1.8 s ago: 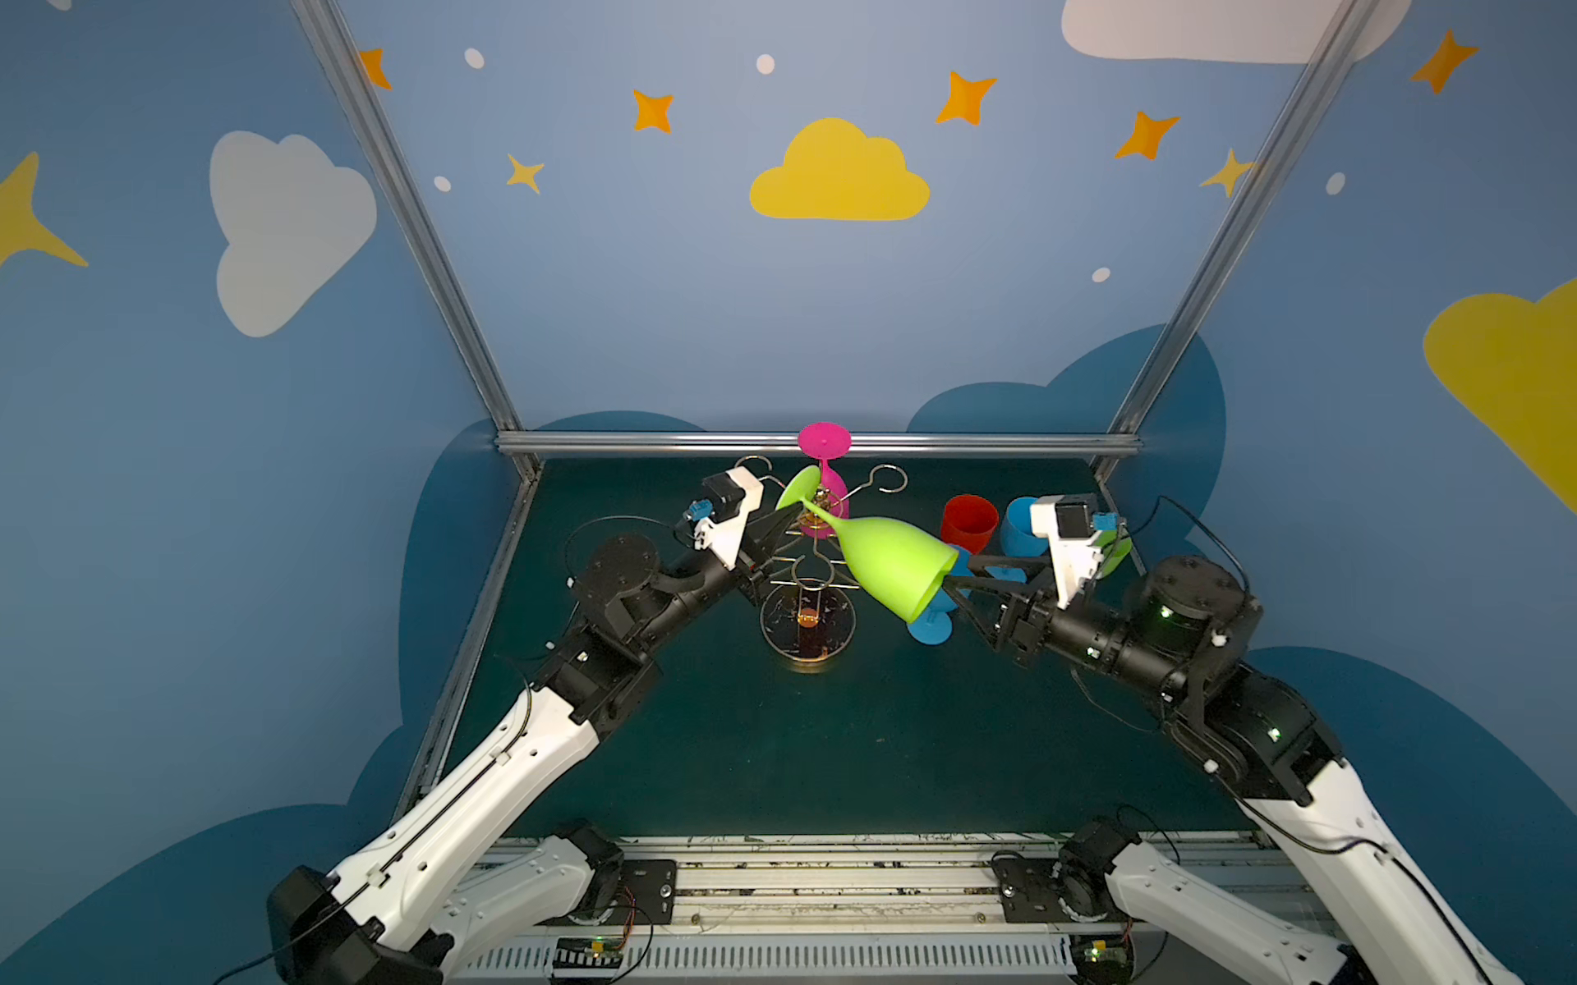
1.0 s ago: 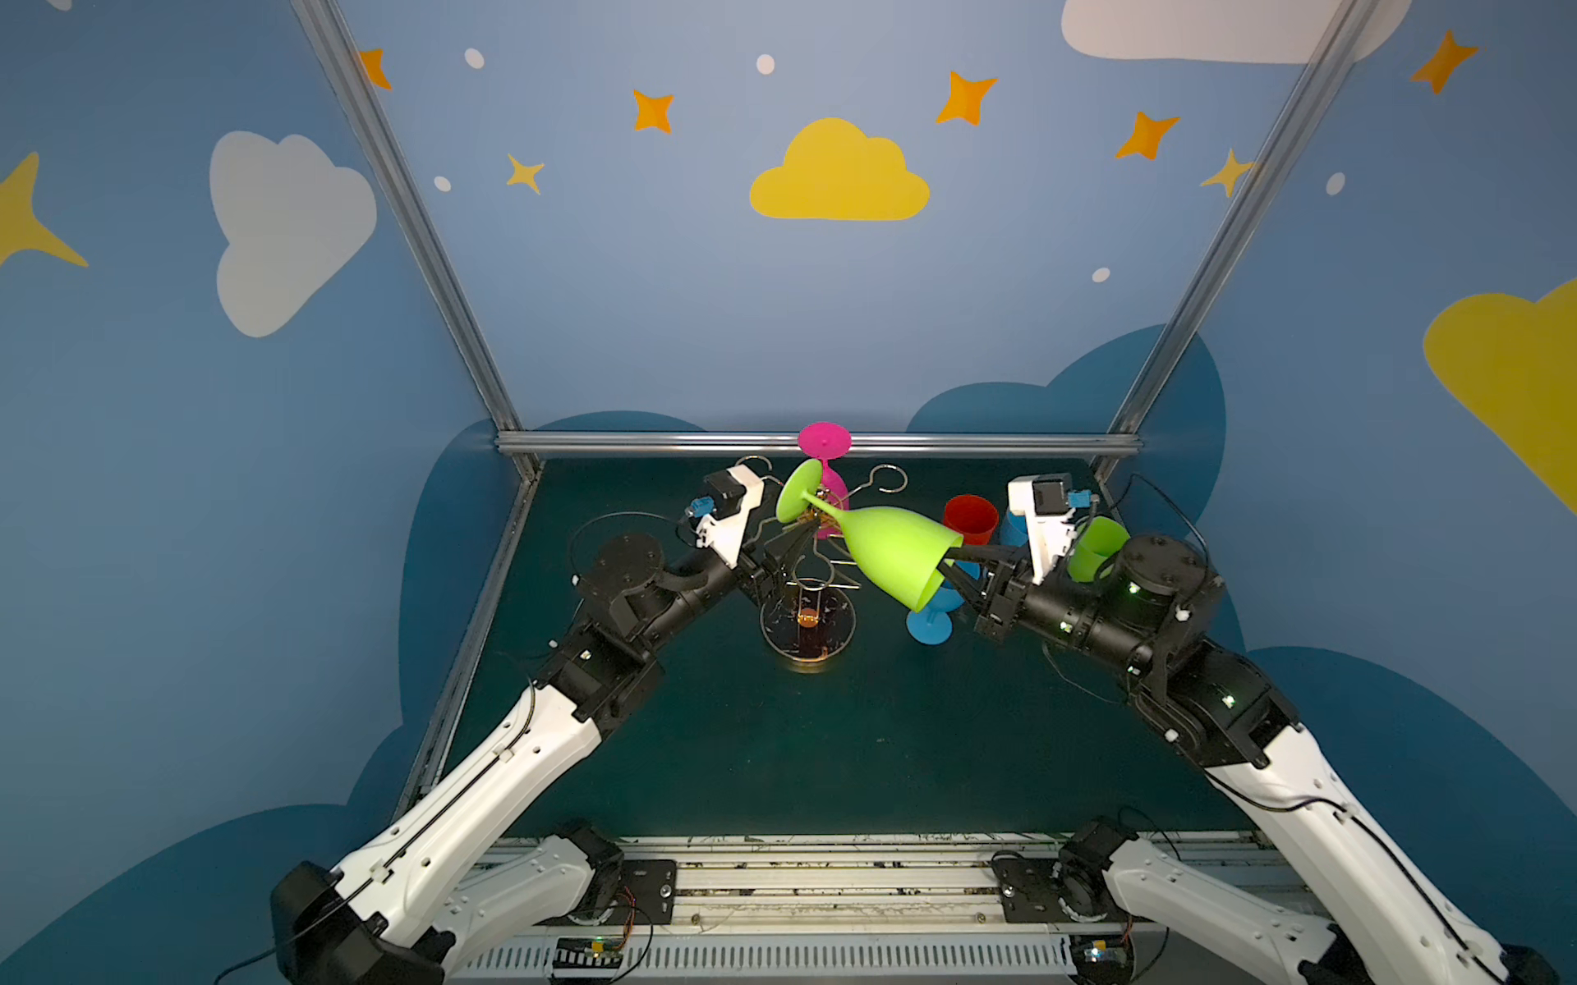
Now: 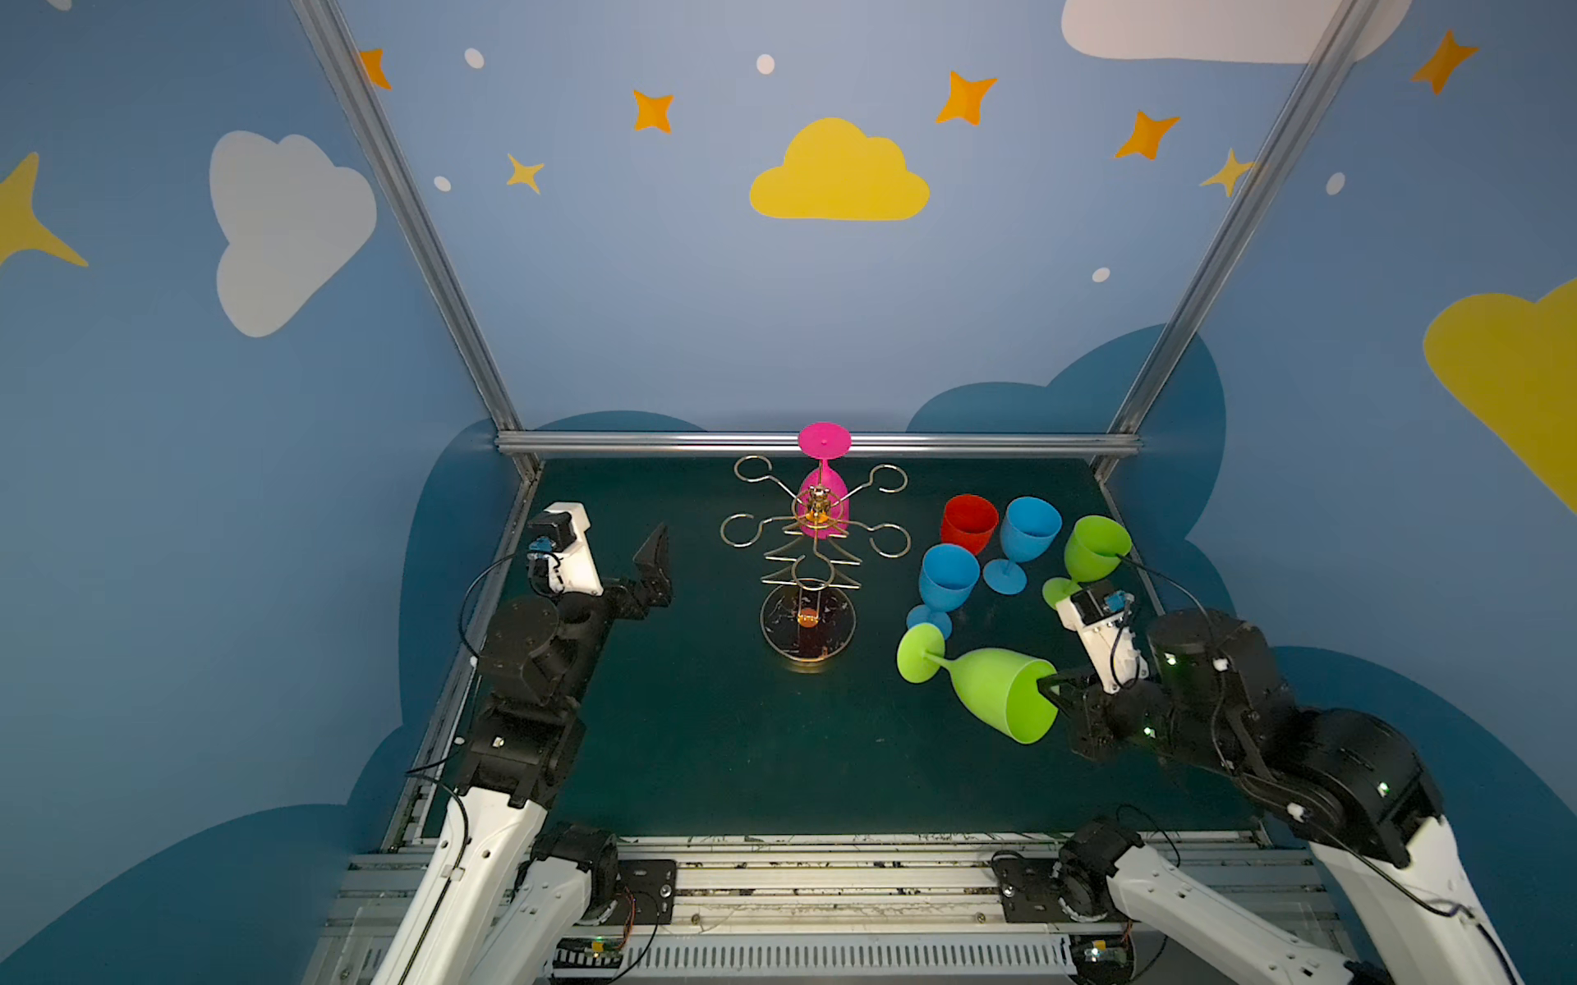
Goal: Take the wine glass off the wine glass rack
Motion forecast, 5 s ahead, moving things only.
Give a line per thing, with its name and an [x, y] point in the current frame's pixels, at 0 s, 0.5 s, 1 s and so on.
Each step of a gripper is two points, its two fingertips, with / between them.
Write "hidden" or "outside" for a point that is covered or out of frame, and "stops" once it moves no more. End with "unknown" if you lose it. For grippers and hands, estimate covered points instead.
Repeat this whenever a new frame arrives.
green plastic wine glass: [986, 685] [953, 678] [930, 669] [921, 657] [912, 650] stops
left gripper: [660, 525]/[668, 534] [648, 533]/[655, 541] [638, 530]/[645, 538] [634, 529]/[641, 537] [633, 529]/[641, 537] [640, 523]/[648, 530] [696, 428]/[698, 437] [773, 404]/[775, 411] [793, 410]/[795, 418] [809, 417]/[809, 426] [819, 419]/[819, 428]
right gripper: [1037, 680]/[1042, 692] [986, 657]/[991, 671] [946, 643]/[955, 659] [931, 628]/[941, 650] [924, 623]/[936, 643] [933, 614]/[943, 629] [974, 615]/[980, 632] [992, 627]/[997, 644] [998, 632]/[1004, 649] [1004, 637]/[1011, 653] [1009, 641]/[1016, 655]

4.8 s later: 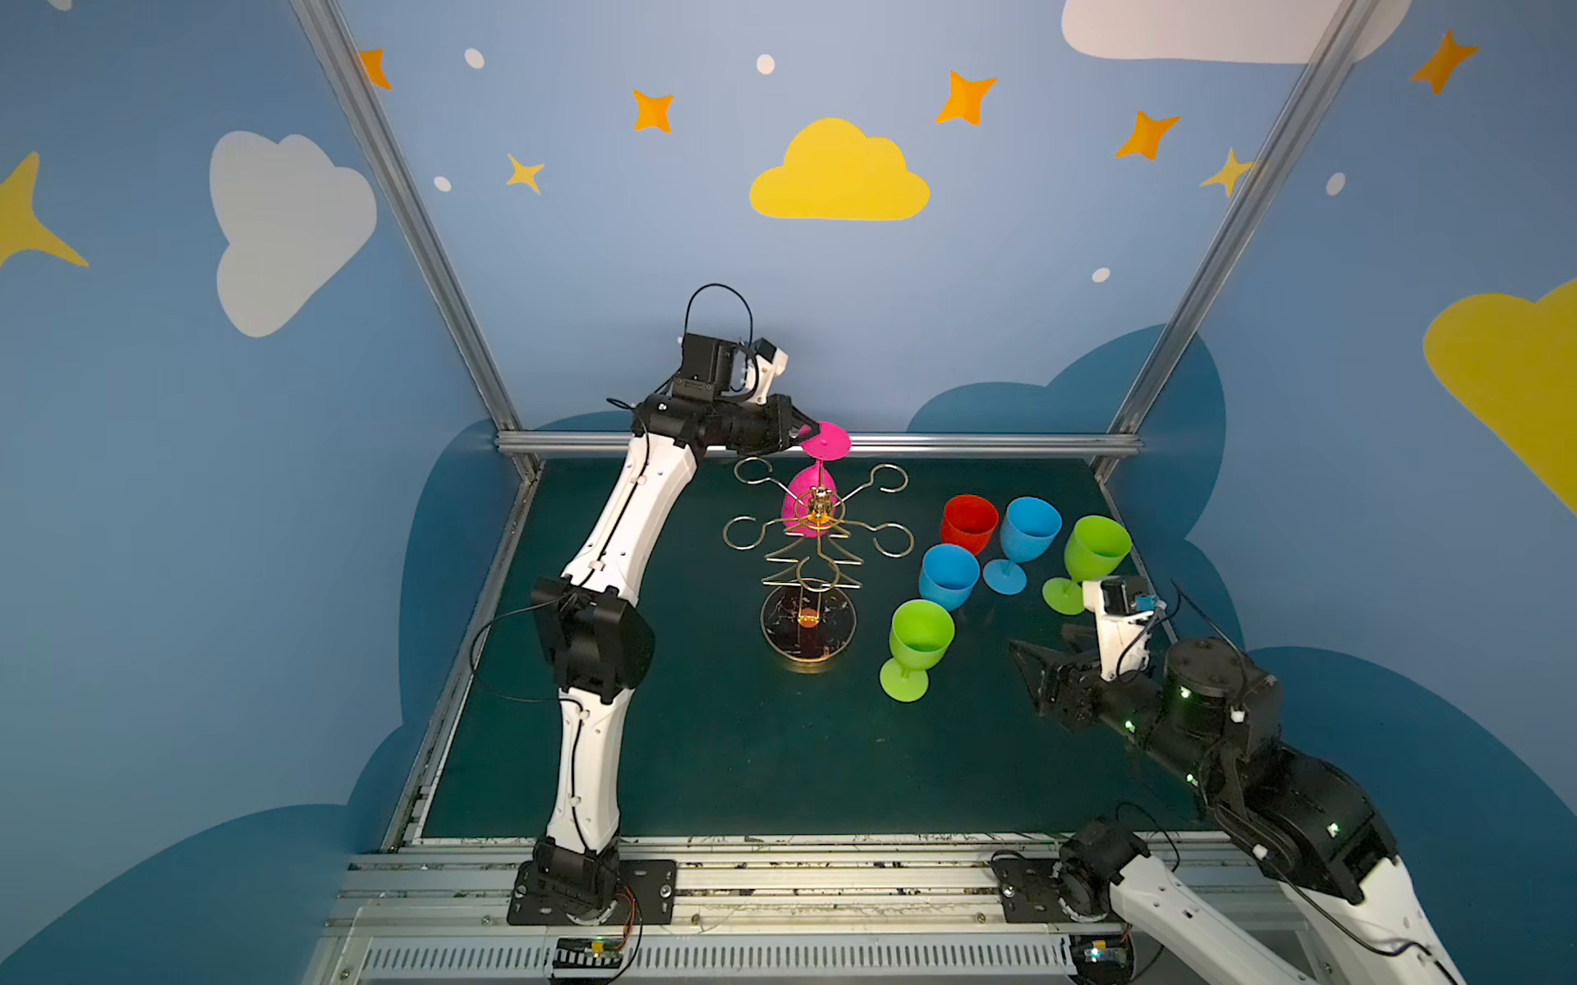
pink plastic wine glass: [816, 483] [816, 471] [816, 460] [824, 470] [836, 470] [845, 443] [802, 403] [741, 380] [713, 399] [770, 456] [799, 491]
left gripper: [818, 421]/[818, 431] [819, 415]/[820, 424] [820, 410]/[823, 418] [830, 419]/[832, 427] [845, 424]/[845, 431] [849, 398]/[851, 405] [797, 357]/[798, 364] [721, 335]/[723, 342] [674, 357]/[678, 364] [734, 411]/[736, 421] [767, 441]/[767, 451]
right gripper: [1008, 640]/[1015, 655] [1011, 641]/[1017, 656] [1015, 642]/[1020, 657] [1015, 645]/[1023, 660] [1018, 646]/[1024, 661] [1024, 648]/[1030, 662] [1027, 644]/[1032, 659] [1017, 609]/[1005, 632] [972, 535]/[931, 579] [890, 485]/[856, 550] [857, 478]/[825, 551]

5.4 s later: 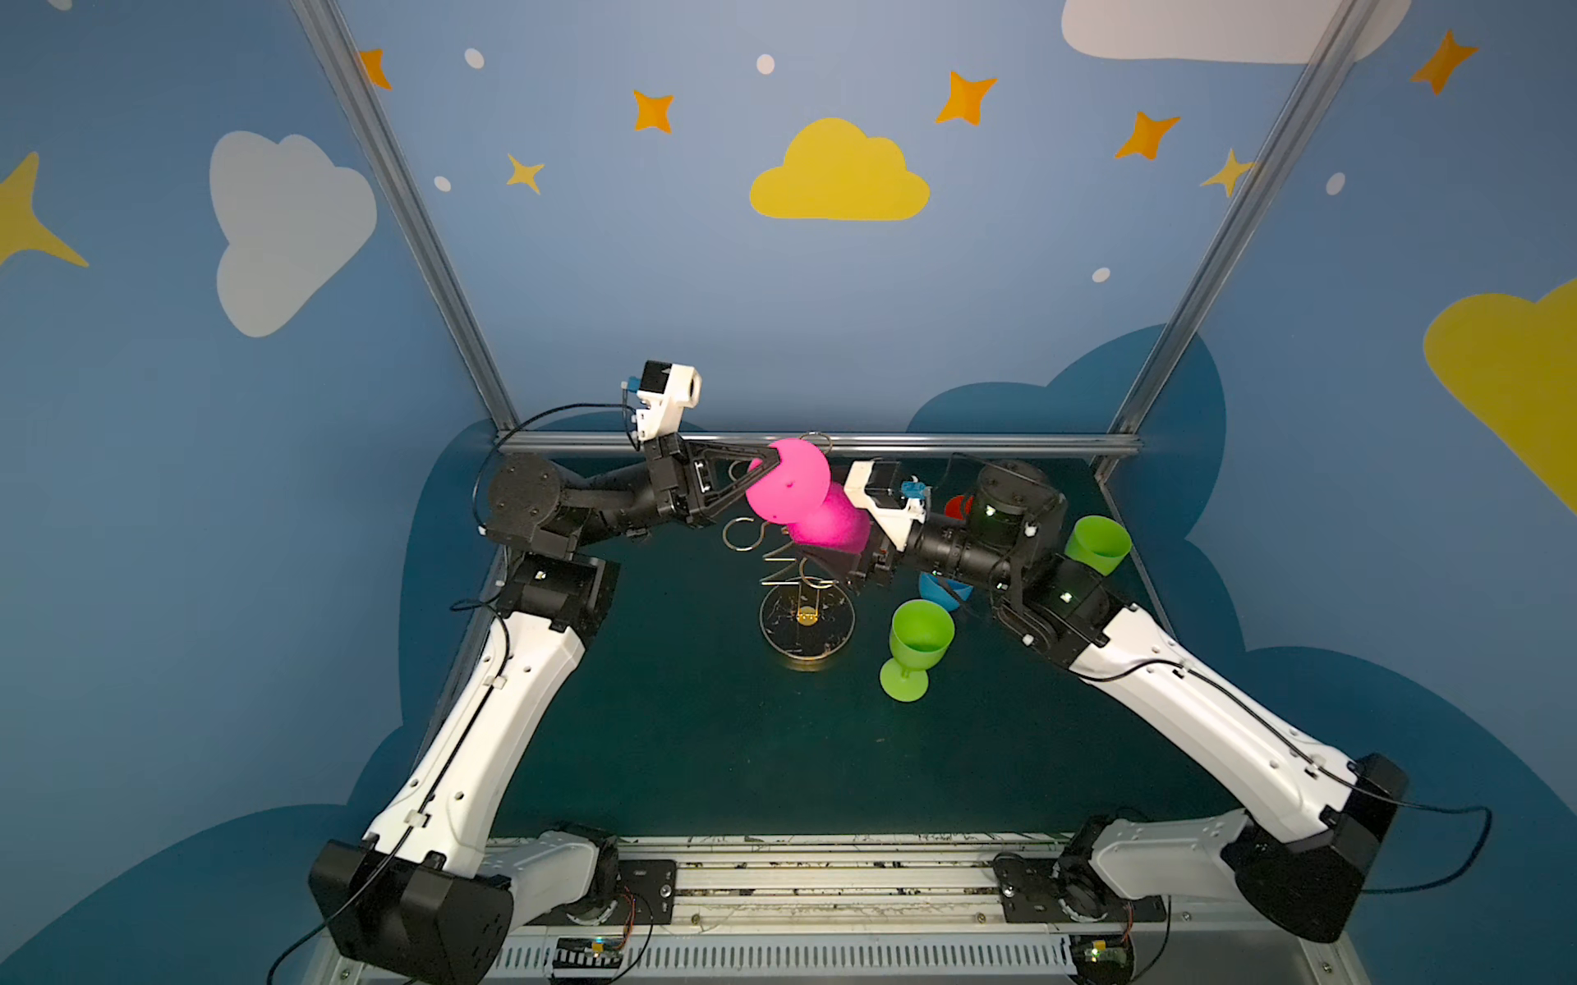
pink plastic wine glass: [811, 502] [806, 505] [904, 517] [916, 578] [883, 608] [874, 617] [874, 612] [871, 592] [870, 588] [899, 582] [896, 642]
left gripper: [779, 451]/[779, 460] [779, 451]/[779, 460] [766, 492]/[766, 505] [786, 529]/[810, 582] [797, 557]/[826, 595] [801, 557]/[829, 592] [795, 543]/[813, 575] [785, 540]/[796, 558] [781, 544]/[793, 558] [750, 565]/[757, 578] [677, 567]/[684, 577]
right gripper: [833, 500]/[801, 549] [825, 500]/[793, 549] [922, 527]/[872, 569] [937, 589]/[891, 619] [910, 619]/[867, 644] [901, 624]/[855, 648] [913, 617]/[869, 636] [940, 590]/[910, 615] [941, 588]/[926, 610] [972, 586]/[963, 604] [954, 629]/[946, 644]

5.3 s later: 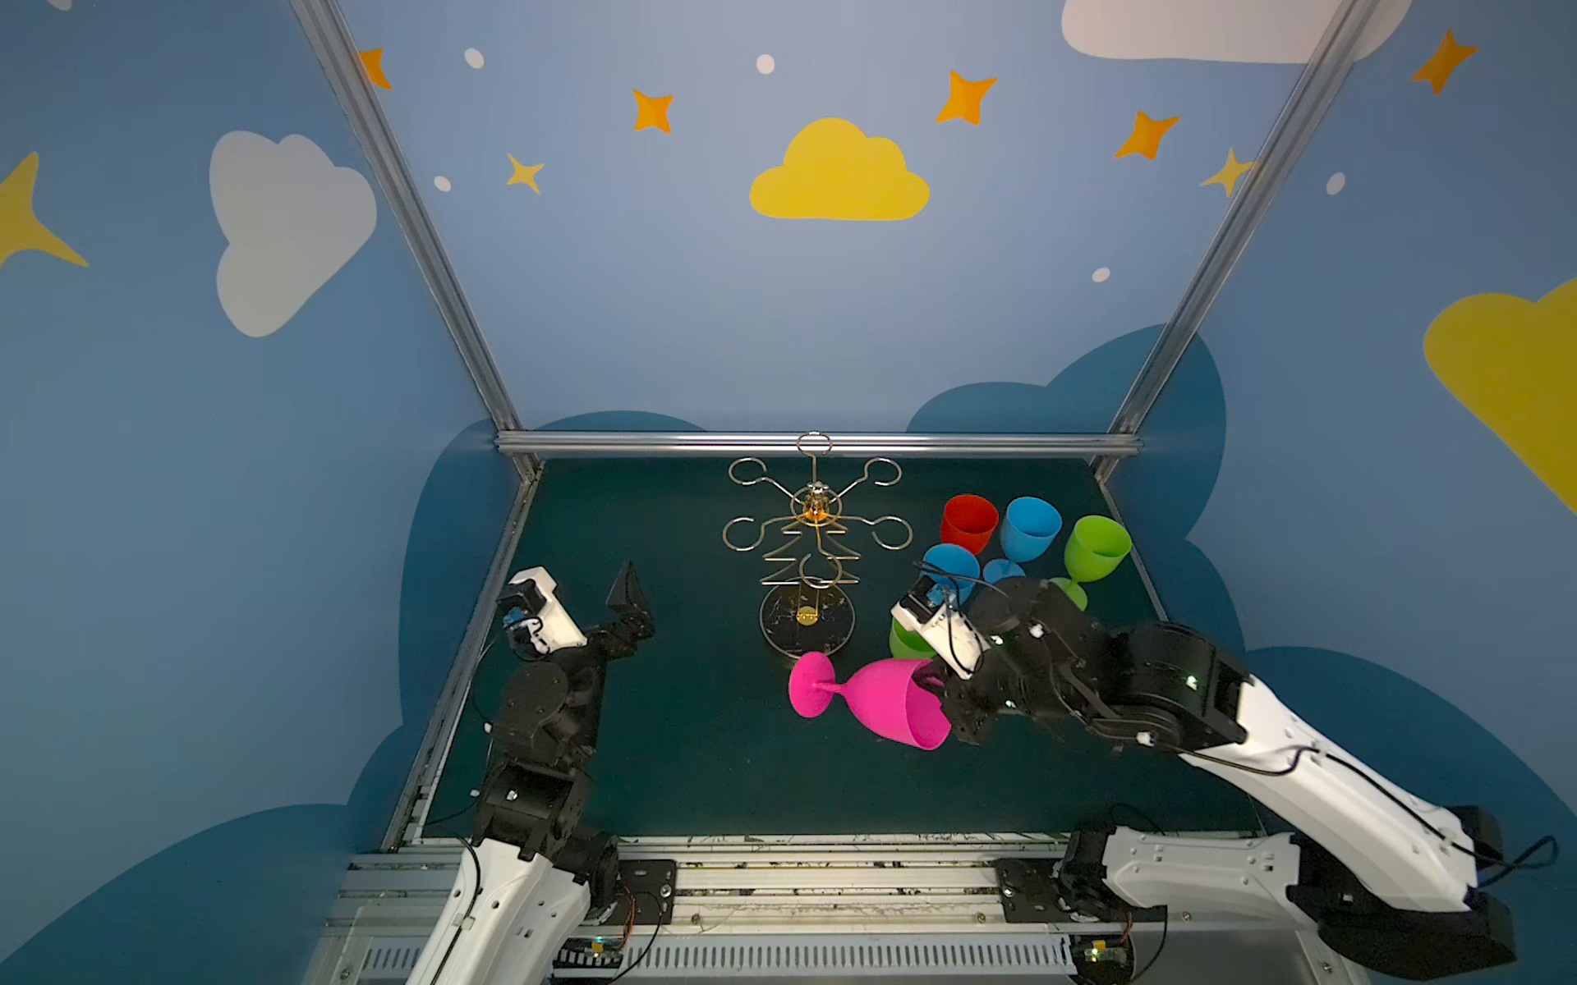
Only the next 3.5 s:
pink plastic wine glass: [880, 699] [871, 706] [862, 712] stops
left gripper: [626, 561]/[633, 569] [624, 562]/[632, 570] [623, 563]/[630, 570] [621, 564]/[628, 571] [650, 572]/[658, 581] [665, 593]/[673, 603] [653, 608]/[663, 621] [651, 604]/[661, 619]
right gripper: [922, 670]/[914, 682] [895, 673]/[894, 686] [869, 676]/[873, 690] [843, 680]/[853, 694] [935, 641]/[948, 665] [1008, 618]/[1008, 648] [1010, 613]/[1003, 645] [1004, 611]/[997, 641]

